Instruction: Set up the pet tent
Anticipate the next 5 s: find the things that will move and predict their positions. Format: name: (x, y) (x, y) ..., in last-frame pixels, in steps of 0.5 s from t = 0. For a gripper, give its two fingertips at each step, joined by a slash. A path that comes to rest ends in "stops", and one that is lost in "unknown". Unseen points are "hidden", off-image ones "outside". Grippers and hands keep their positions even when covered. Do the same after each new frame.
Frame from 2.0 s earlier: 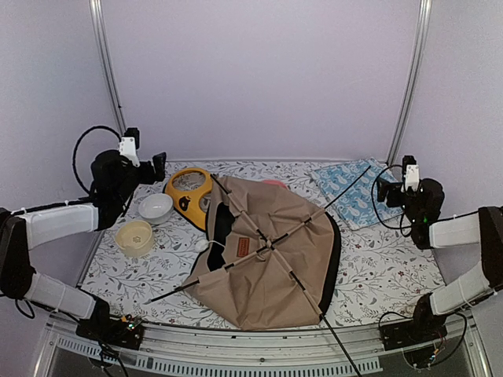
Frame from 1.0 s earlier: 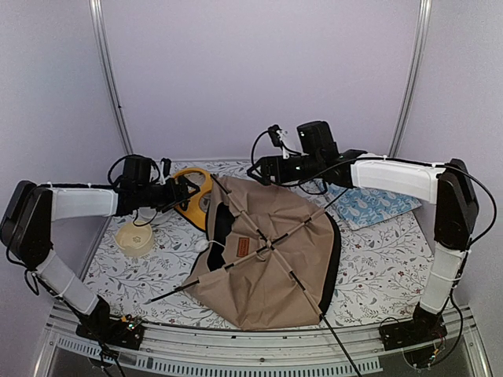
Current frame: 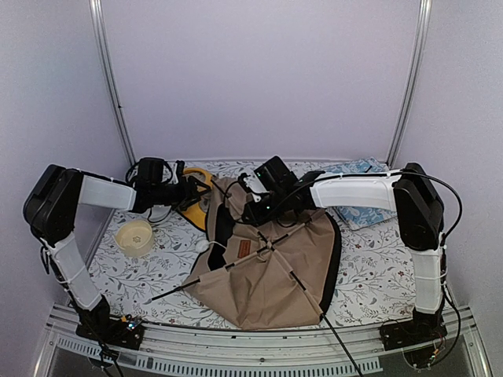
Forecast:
robot's left gripper: (201, 197)/(210, 189) (201, 193)/(208, 186) (202, 187)/(207, 179) (210, 190)/(215, 182) (215, 188)/(219, 180) (223, 184)/(223, 184) (223, 183)/(223, 183) (221, 181)/(221, 181) (220, 178)/(220, 178) stops
robot's right gripper: (243, 220)/(249, 217) (245, 219)/(247, 218) (246, 214)/(248, 214) (247, 215)/(248, 215) (248, 214)/(250, 214) stops

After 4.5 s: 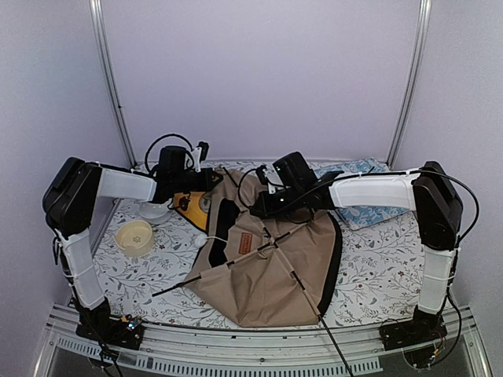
tan fabric pet tent with black poles: (267, 247) (268, 246) (267, 247) (267, 247) (266, 246) (265, 241) (264, 235) (265, 230) (265, 230) (265, 231) (264, 235)
robot's left gripper: (221, 177)/(221, 177) (223, 178)/(223, 178) (221, 176)/(221, 176) (221, 177)/(221, 177) (220, 176)/(220, 176) (222, 173)/(222, 173) (209, 154)/(223, 168) (204, 124)/(217, 123) (205, 153)/(217, 146) (207, 150)/(217, 144) (208, 155)/(216, 150)
robot's right gripper: (252, 212)/(253, 212) (251, 213)/(252, 213) (251, 213)/(252, 213) (251, 215)/(252, 215) (252, 215)/(254, 215) (253, 212)/(254, 211) (252, 195)/(253, 195) (251, 194)/(253, 194) (251, 195)/(252, 195) (250, 196)/(251, 196) (244, 204)/(245, 204)

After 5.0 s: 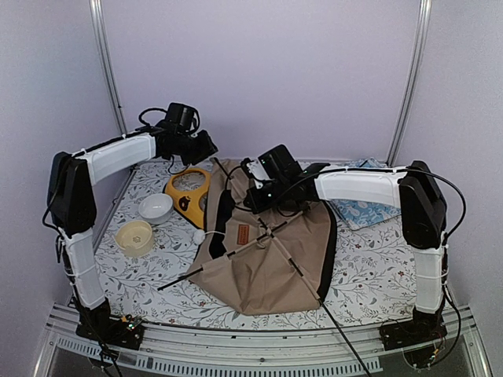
robot's left gripper: (208, 155)/(216, 150) (209, 163)/(215, 159) (206, 170)/(214, 165) (211, 176)/(219, 170) (195, 169)/(205, 160) (192, 166)/(203, 155) (193, 175)/(204, 163) (197, 184)/(206, 174) (206, 186)/(212, 177) (196, 179)/(201, 168) (204, 177)/(209, 168)
robot's right gripper: (244, 204)/(245, 204) (242, 207)/(243, 207) (242, 210)/(243, 210) (233, 210)/(252, 202) (225, 150)/(244, 146) (213, 188)/(229, 177) (231, 194)/(245, 184) (239, 194)/(239, 194) (236, 174)/(236, 173) (234, 181)/(235, 181) (235, 180)/(235, 180)

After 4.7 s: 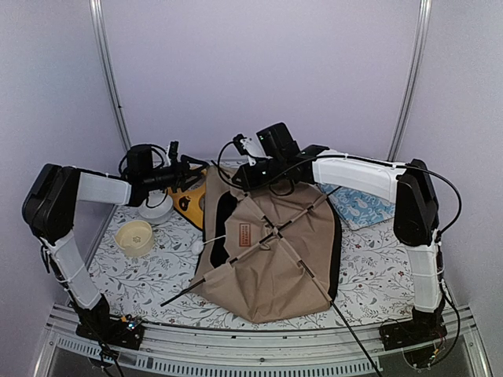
robot's left gripper: (202, 175)/(206, 165) (203, 179)/(209, 171) (210, 172)/(212, 170) (212, 169)/(212, 169) (214, 166)/(214, 166) (213, 169)/(213, 169) (213, 172)/(213, 172) (214, 171)/(214, 171) (217, 174)/(217, 174) (215, 172)/(220, 180) (212, 161)/(225, 171)

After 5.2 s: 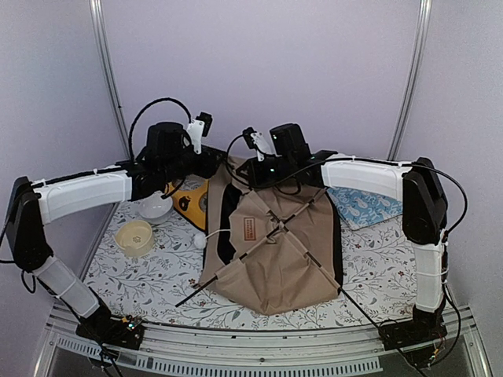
robot's left gripper: (212, 151)/(223, 154) (218, 157)/(225, 150) (221, 164)/(226, 158) (224, 158)/(224, 157) (221, 158)/(221, 158) (219, 158)/(220, 157) (219, 159)/(220, 158) (201, 161)/(208, 152) (224, 163)/(227, 160) (225, 171)/(228, 168) (228, 173)/(231, 170)
robot's right gripper: (239, 172)/(239, 171) (238, 170)/(239, 170) (237, 170)/(238, 170) (237, 171)/(237, 171) (234, 178)/(241, 176) (240, 178)/(241, 177) (246, 182)/(246, 182) stops

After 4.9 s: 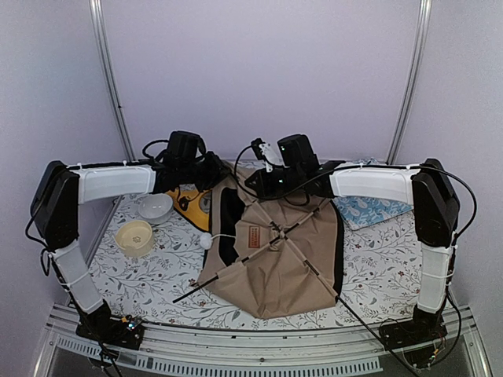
tan fabric pet tent with black poles: (274, 236) (273, 235) (252, 213) (228, 204) (222, 197) (221, 194) (221, 194) (220, 193) (216, 193) (213, 191) (208, 184)
robot's left gripper: (227, 173)/(230, 170) (228, 170)/(228, 169) (211, 137)/(211, 136) (184, 145)/(184, 145) (186, 129)/(186, 129) (186, 132)/(186, 132) (186, 131)/(186, 131) (186, 131)/(187, 130) (175, 136)/(185, 127) (163, 119)/(175, 111) (196, 204)/(209, 203)
robot's right gripper: (246, 184)/(247, 183) (246, 183)/(246, 183) (231, 152)/(232, 152) (233, 175)/(244, 172) (258, 249)/(270, 242) (295, 332)/(306, 322) (303, 348)/(313, 339) (302, 344)/(303, 343) (296, 322)/(296, 321) (293, 311)/(294, 310) (278, 292)/(279, 292)

